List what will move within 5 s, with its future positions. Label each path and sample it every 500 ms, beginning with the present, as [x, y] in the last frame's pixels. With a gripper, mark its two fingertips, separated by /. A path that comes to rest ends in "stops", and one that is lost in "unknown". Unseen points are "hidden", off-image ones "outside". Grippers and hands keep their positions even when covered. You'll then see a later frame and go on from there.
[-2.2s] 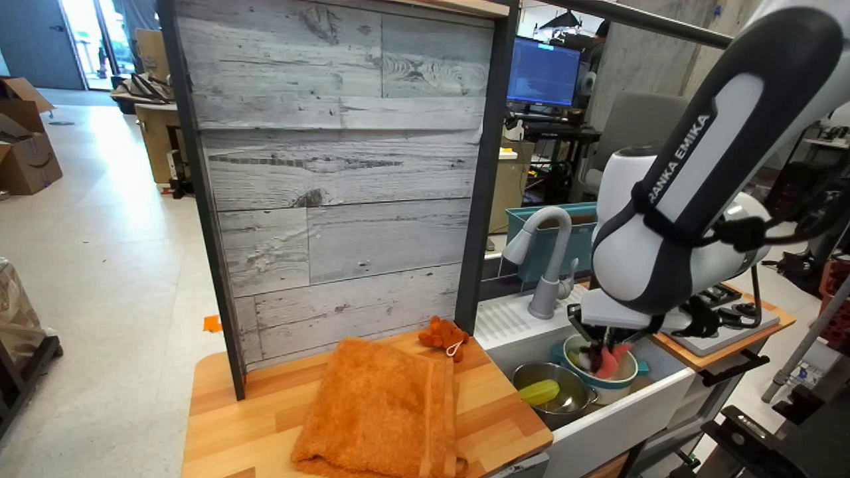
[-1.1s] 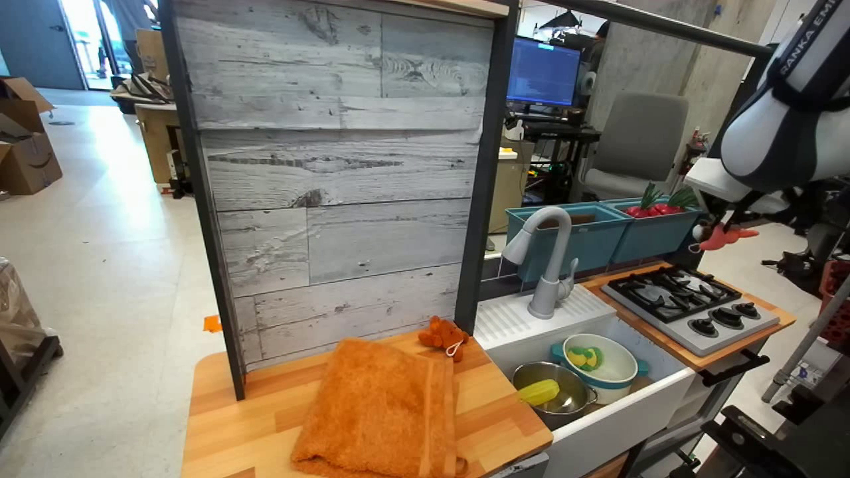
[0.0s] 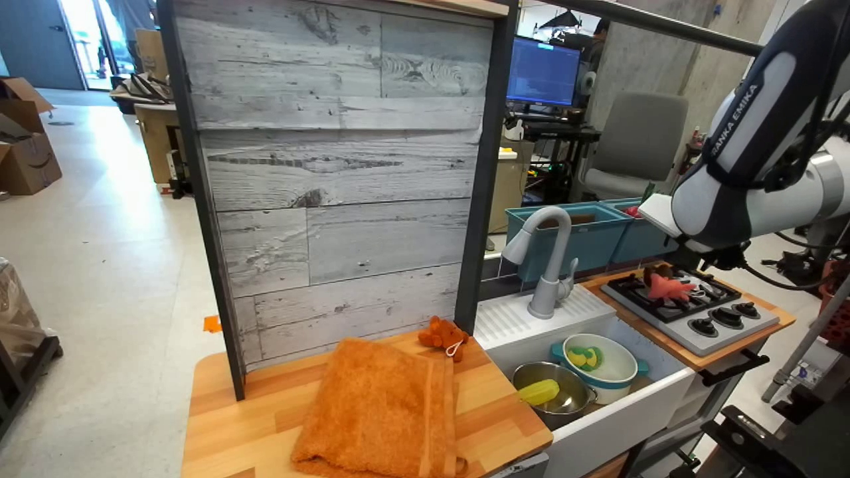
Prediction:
gripper: [704, 266]/[669, 245] [692, 257]/[642, 231] [680, 277]/[625, 257] [648, 279]/[593, 263] [677, 293]/[617, 285] [732, 286]/[673, 296] [741, 286]/[688, 304] [669, 304]/[623, 316] [638, 346]/[603, 355] [629, 340]/[596, 346] [616, 347]/[589, 353]

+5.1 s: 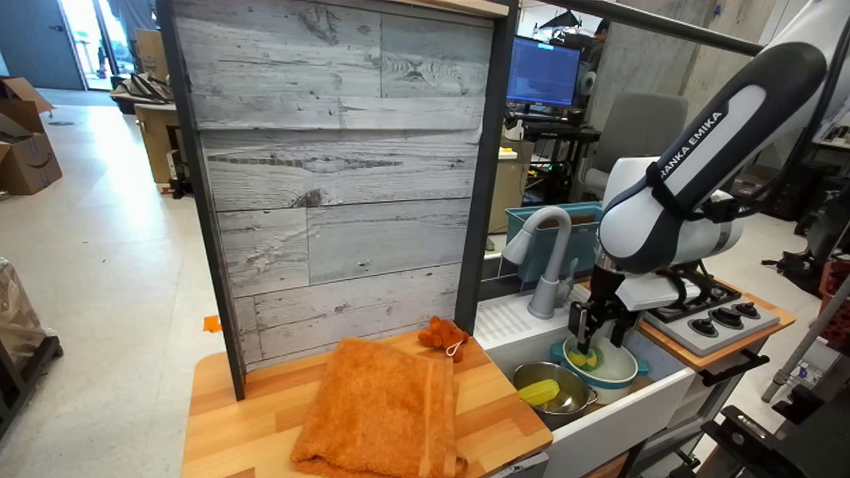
gripper: [615, 345]/[585, 352] [612, 345]/[575, 354] [606, 348]/[570, 358] [595, 357]/[561, 368] [601, 358]/[564, 371] [609, 378]/[584, 387] [612, 378]/[594, 385] [604, 347]/[570, 362] [603, 355]/[574, 370] [593, 365]/[582, 371] [586, 358]/[586, 358]

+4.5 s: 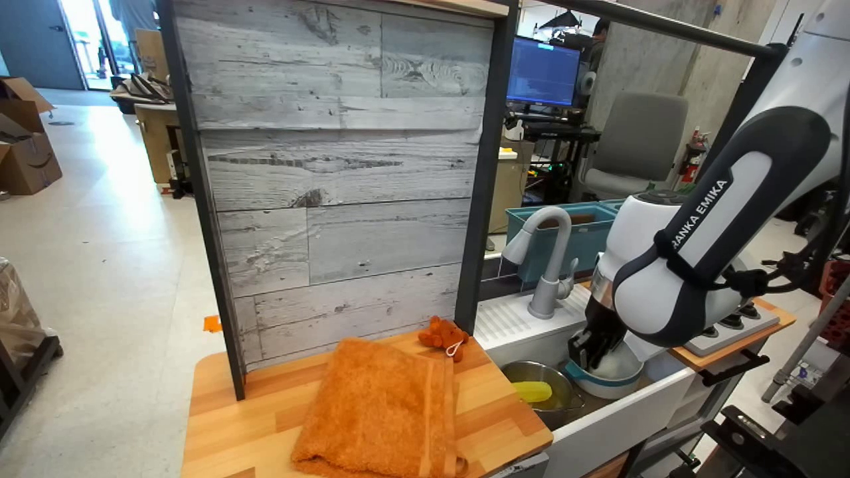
green and yellow plush toy: [587, 358] [588, 357] [584, 356] [584, 356] [585, 356] [587, 356] [587, 356] [587, 356] [587, 356] [614, 326] [650, 286]
gripper: [592, 365]/[583, 371] [586, 355]/[586, 355] [607, 324]/[593, 329] [615, 325]/[590, 335] [620, 346]/[599, 356] [608, 341]/[578, 356] [607, 345]/[575, 361] [600, 349]/[577, 362] [590, 357]/[585, 360] [592, 359]/[590, 360] [616, 300]/[614, 300]

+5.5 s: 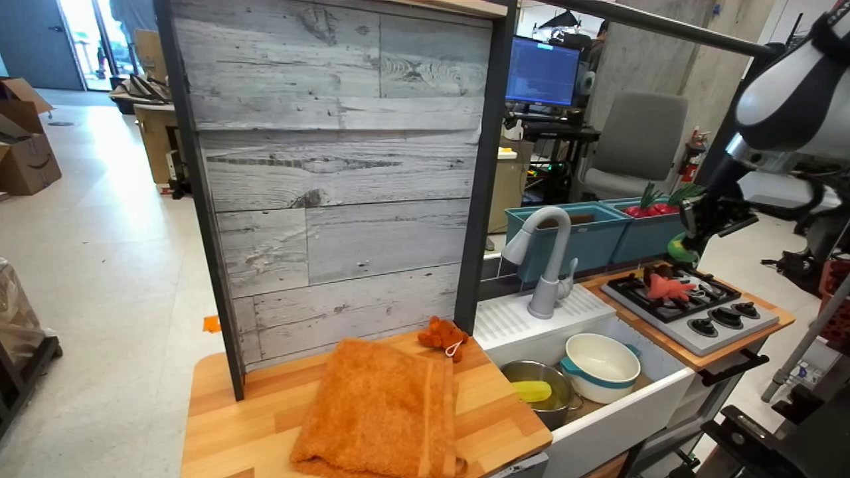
green and yellow plush toy: [684, 248] [720, 255] [705, 288] [703, 307] stops
gripper: [689, 249]/[687, 248] [728, 253]/[726, 252] [706, 255]/[692, 247] [683, 270]/[647, 245] [711, 261]/[662, 232] [741, 285]/[683, 262] [782, 283]/[709, 273] [790, 295]/[719, 288] [846, 277]/[783, 291] [808, 271]/[749, 310] [766, 293]/[696, 326]

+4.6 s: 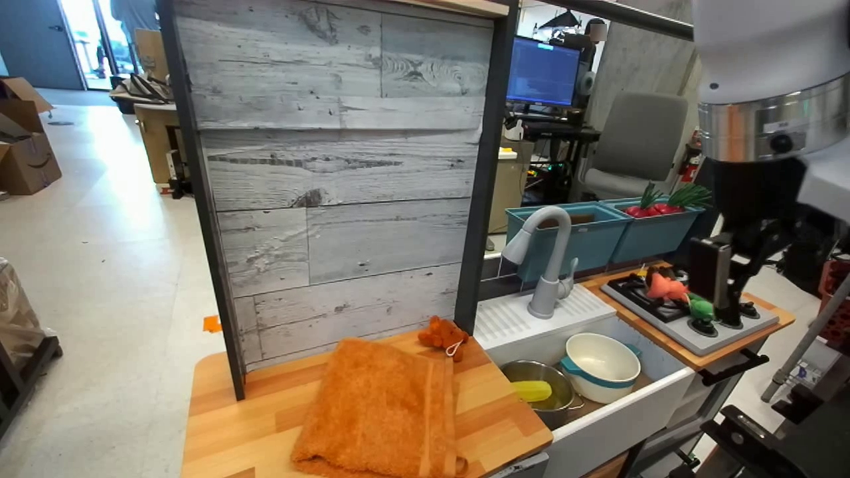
pink plush toy: [669, 285] [669, 285] [669, 285] [669, 285] [669, 285] [669, 285] [669, 285] hidden hidden hidden [644, 272]
green and yellow plush toy: [703, 307] [703, 307] [703, 307] [703, 307] [703, 307] [703, 307] [703, 307] hidden hidden hidden [677, 288]
white and teal bowl: [602, 366] [602, 366] [602, 366] [602, 366] [602, 366] [602, 366] [602, 366] hidden hidden hidden [586, 356]
gripper: [793, 279]/[726, 317] [764, 291]/[695, 325] [642, 305]/[575, 326] [572, 323]/[509, 340] [524, 354]/[460, 345] [480, 340]/[431, 314] [453, 310]/[427, 290] [463, 315]/[431, 286] [479, 333]/[437, 301] [476, 316]/[430, 287] [481, 321]/[432, 295]

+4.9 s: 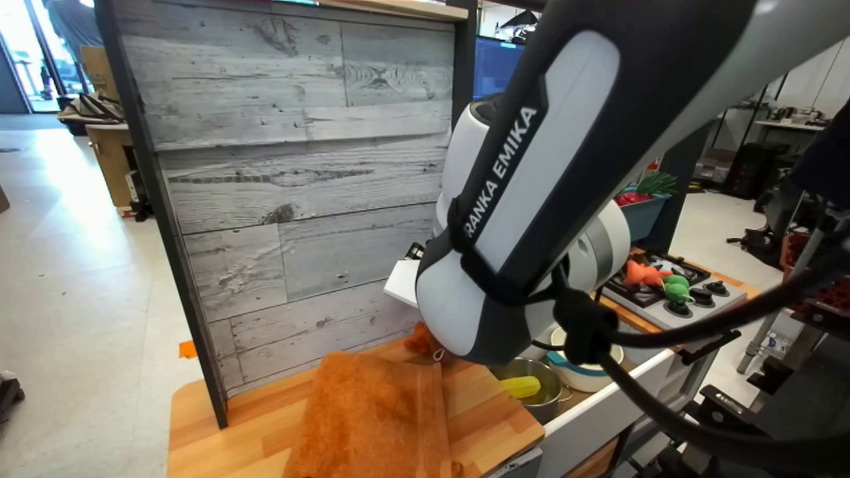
orange-brown plush toy: [429, 341] [429, 341] [429, 341] hidden hidden hidden [469, 293] [576, 278] [630, 260] [609, 243] [592, 251]
gripper: [487, 312]/[438, 287] [476, 343]/[426, 315] [480, 342]/[431, 313] [459, 354]/[412, 325] [438, 352]/[414, 337] [419, 334]/[416, 331] [452, 311]/[449, 308] [568, 299]/[565, 295] [629, 285]/[626, 282] [613, 264]/[611, 261] [599, 265]/[598, 262]

